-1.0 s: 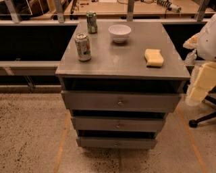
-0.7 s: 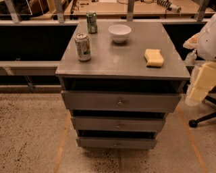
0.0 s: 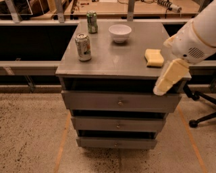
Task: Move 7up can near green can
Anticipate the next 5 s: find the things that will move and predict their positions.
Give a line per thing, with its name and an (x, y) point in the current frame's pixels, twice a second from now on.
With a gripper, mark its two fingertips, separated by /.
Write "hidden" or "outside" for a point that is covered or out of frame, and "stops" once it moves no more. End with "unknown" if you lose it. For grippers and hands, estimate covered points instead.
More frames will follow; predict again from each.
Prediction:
robot gripper with yellow fingers: (157, 92)/(165, 44) (140, 84)/(154, 42) (124, 76)/(142, 40) (119, 76)/(139, 40) (102, 71)/(124, 41) (85, 66)/(110, 42) (79, 65)/(105, 42) (76, 64)/(103, 43) (71, 63)/(100, 44) (72, 58)/(90, 46) (73, 54)/(84, 46)

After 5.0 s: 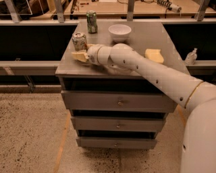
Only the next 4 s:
silver 7up can: (80, 47) (81, 40) (85, 34) (86, 30) (86, 28) stops
robot gripper with yellow fingers: (73, 54)/(84, 46) (74, 47)/(85, 39) (78, 41)/(88, 34) (79, 36)/(89, 30) (79, 33)/(90, 28) (79, 33)/(91, 27) (76, 34)/(93, 28) (73, 36)/(95, 29) (71, 38)/(97, 30)

